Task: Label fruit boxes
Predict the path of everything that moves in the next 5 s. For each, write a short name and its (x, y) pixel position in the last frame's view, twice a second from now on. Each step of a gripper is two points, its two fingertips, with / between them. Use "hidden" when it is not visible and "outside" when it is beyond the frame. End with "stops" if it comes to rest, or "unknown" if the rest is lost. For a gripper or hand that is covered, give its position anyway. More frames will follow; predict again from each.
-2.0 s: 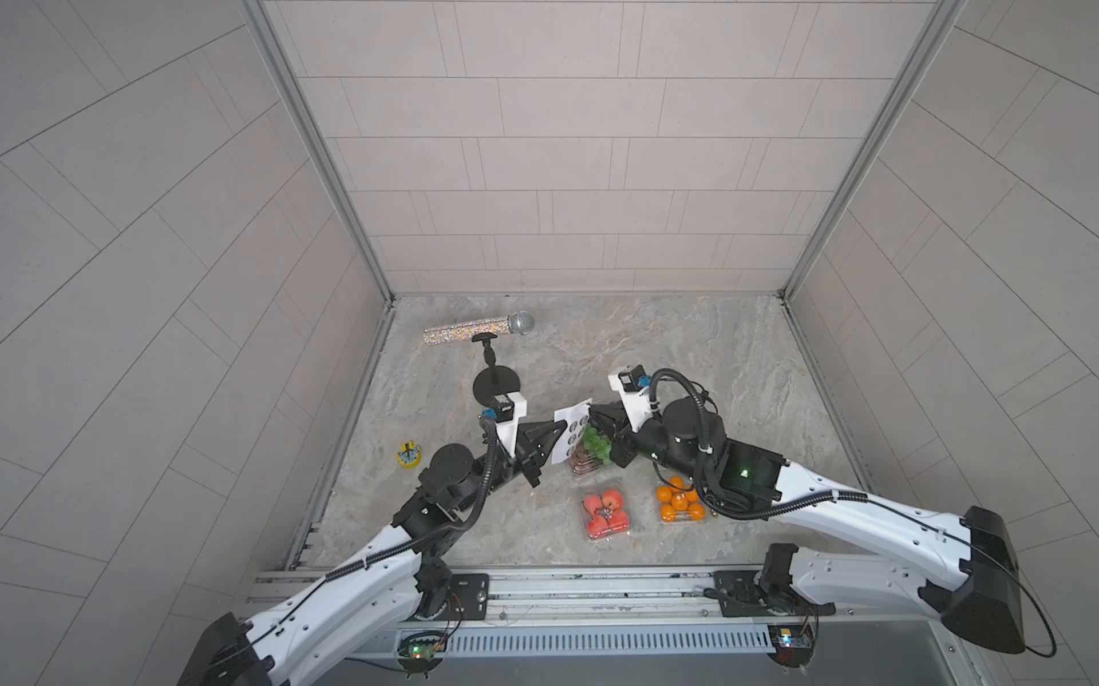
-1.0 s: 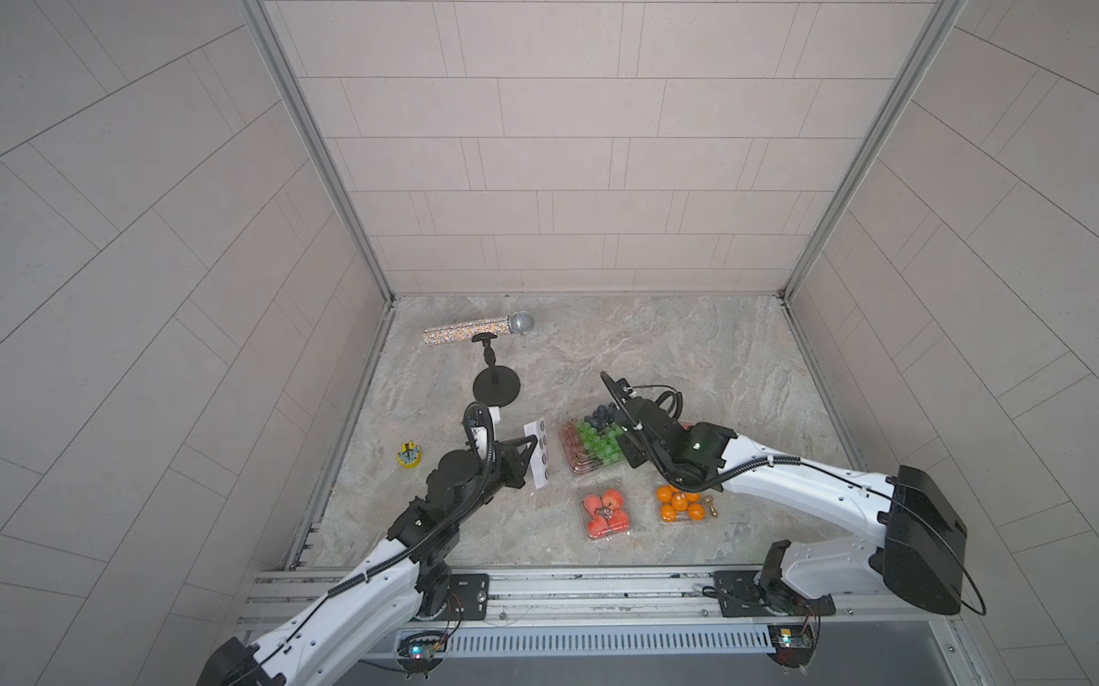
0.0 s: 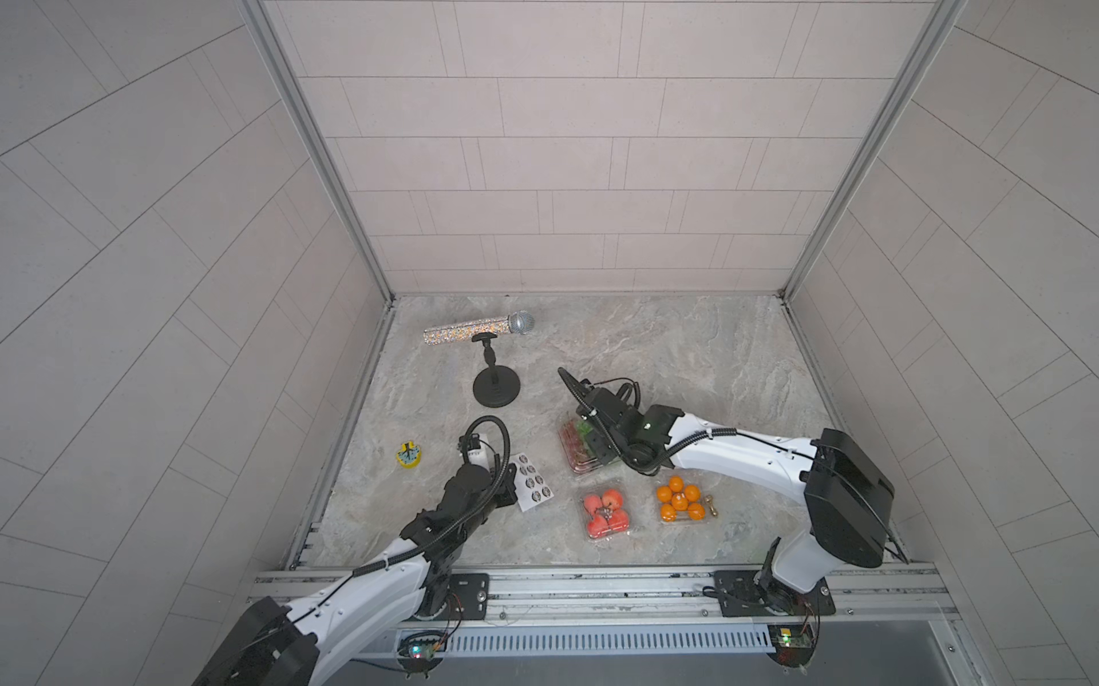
left gripper: (515, 468)/(517, 477) (520, 465)/(524, 487) (522, 460)/(525, 487) (522, 461)/(525, 488) (523, 461)/(526, 490) (527, 463)/(533, 495) (529, 470)/(544, 496) (529, 478)/(554, 494) (525, 483)/(549, 493) (523, 485)/(543, 491) (533, 484)/(540, 487)
right gripper: (596, 427)/(598, 430) (592, 424)/(601, 436) (591, 417)/(604, 441) (592, 418)/(603, 442) (592, 421)/(603, 443) (592, 419)/(605, 447) (602, 420)/(614, 452) (617, 426)/(626, 457) stops

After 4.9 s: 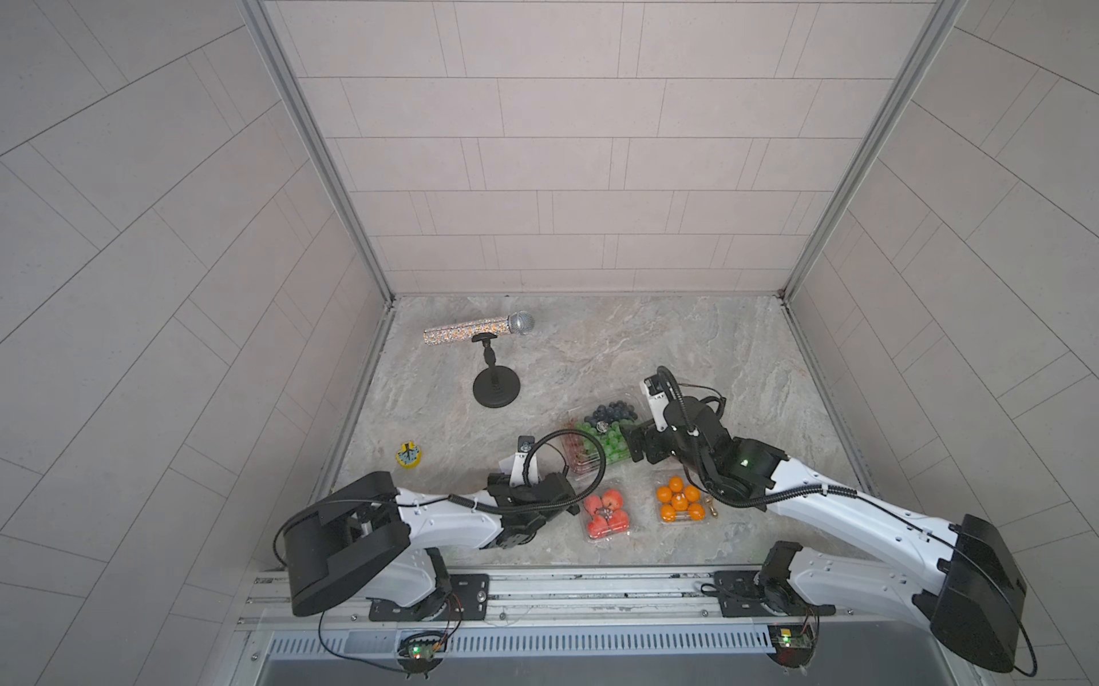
white sticker sheet: (531, 478) (528, 478) (524, 471) (531, 446) (558, 440) (570, 442) (571, 447) (579, 446) (592, 444) (599, 450) (598, 458)
round sticker label: hidden hidden hidden (540, 428) (569, 423) (582, 425) (582, 427) (589, 428) (602, 430) (612, 438) (614, 445)
left gripper: (534, 484)/(543, 487) (528, 485)/(531, 487) (523, 479)/(527, 481) (528, 458)/(531, 460) (557, 451)/(559, 454) (571, 453)/(572, 456) (572, 456)/(574, 459) (559, 449)/(578, 469) (557, 446)/(582, 482) (568, 446)/(586, 488) (575, 445)/(589, 480)
right gripper: (623, 427)/(632, 458) (624, 428)/(633, 460) (625, 428)/(637, 460) (620, 430)/(635, 460) (593, 429)/(601, 444) (580, 425)/(582, 431) (586, 424)/(586, 427) (593, 425)/(593, 428) (606, 427)/(606, 431) (616, 434)/(616, 440) (619, 442)/(619, 447)

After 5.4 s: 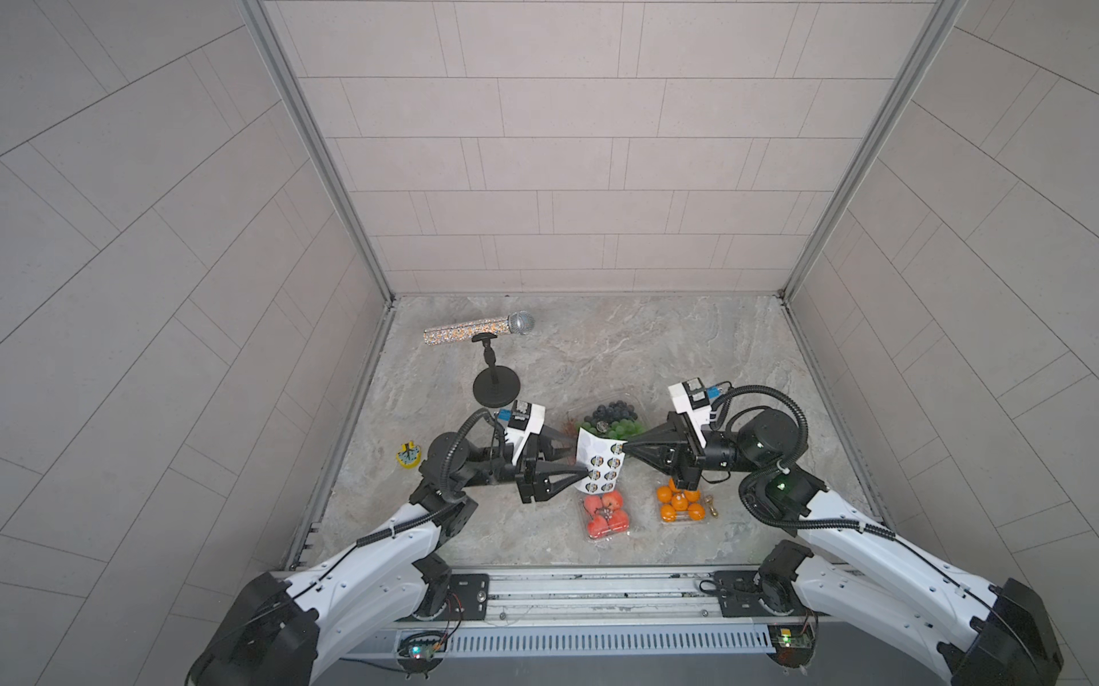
white sticker sheet: (598, 461) (596, 462) (594, 462) (591, 460) (590, 456) (589, 447) (575, 429) (574, 429) (570, 430) stops
round sticker label: (615, 448) (614, 446) (613, 442) (609, 435) (606, 429) (605, 421) (586, 403) (586, 405) hidden (578, 418) (594, 411)
left gripper: (579, 448)/(589, 470) (583, 453)/(587, 465) (586, 457)/(586, 460) (586, 451)/(586, 455) (585, 446)/(585, 450) (582, 437)/(582, 440) (570, 420)/(570, 424) stops
right gripper: (622, 444)/(622, 449) (622, 440)/(620, 450) (619, 440)/(616, 451) (608, 448)/(606, 452) (605, 447)/(604, 452) (609, 442)/(604, 451) (594, 412)/(591, 429) (577, 417)/(572, 430) (577, 418)/(575, 424) (580, 418)/(580, 422) (596, 413)/(596, 416)

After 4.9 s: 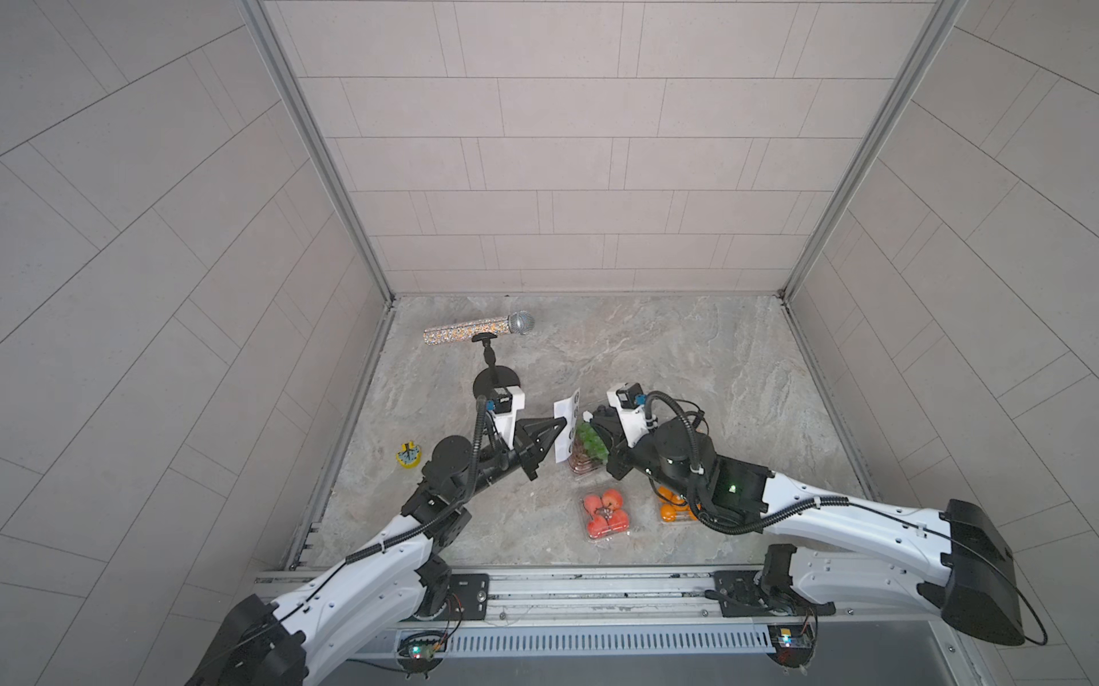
white sticker sheet: (565, 429) (556, 436) (548, 453) (539, 471) (531, 487) stops
round sticker label: (587, 415) (646, 386) hidden hidden hidden hidden hidden hidden hidden hidden hidden
left gripper: (567, 418)/(567, 422) (558, 424)/(560, 427) (543, 442)/(545, 446) (529, 461)/(531, 466) (516, 478)/(517, 484) (522, 472)/(525, 487) (527, 466)/(531, 496) (527, 466)/(531, 496) (525, 468)/(529, 497) (520, 480)/(544, 494) (531, 485)/(555, 496)
right gripper: (589, 417)/(589, 420) (647, 388)/(647, 391) (656, 406)/(657, 409) (664, 424)/(666, 427) (671, 440)/(675, 444) (663, 432)/(670, 444) (663, 422)/(671, 448) (661, 418)/(670, 444) (659, 418)/(668, 444) (665, 413)/(670, 444) (666, 420)/(675, 451)

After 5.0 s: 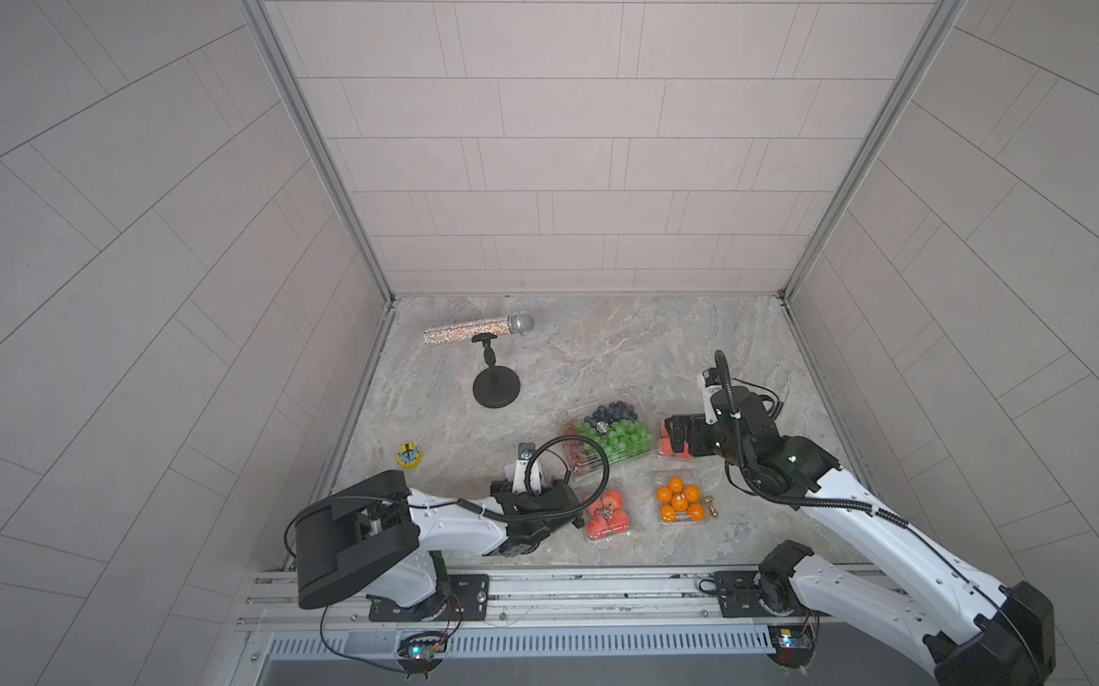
white sticker sheet: (531, 487) (531, 486) (531, 484) (535, 452) (558, 445) (559, 447) (569, 448) (582, 449) (592, 451) (590, 458) (588, 466)
left gripper: (531, 485)/(555, 496) (532, 487)/(541, 491) (531, 489)/(535, 490) (540, 453)/(543, 455) (566, 447)/(567, 450) (568, 449)/(569, 452) (569, 445)/(579, 460) (571, 437)/(592, 472) (574, 435)/(600, 478) (583, 445)/(597, 469) (591, 455)/(595, 461)
right gripper: (666, 420)/(675, 451) (665, 420)/(675, 453) (663, 422)/(676, 454) (636, 432)/(659, 466) (587, 418)/(598, 430) (577, 422)/(580, 429) (584, 425)/(584, 430) (600, 426)/(600, 431) (611, 428)/(611, 433) (610, 432)/(610, 438) (608, 437)/(608, 442)

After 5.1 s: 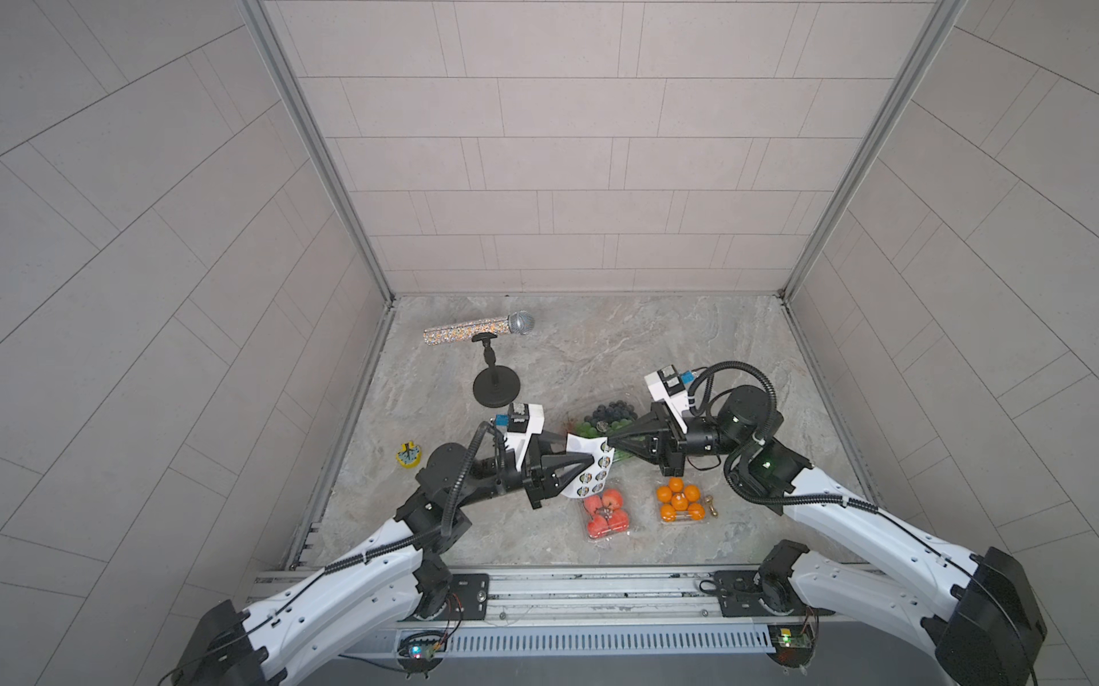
right gripper: (608, 437)/(608, 442) (606, 440)/(606, 445) (604, 443)/(604, 448) (602, 445)/(602, 450) (601, 447)/(601, 452) (603, 449)/(602, 455) (607, 447)/(604, 456) (603, 448)/(600, 455) (596, 451)/(596, 455) (596, 457)/(596, 461) (598, 465)/(598, 470)

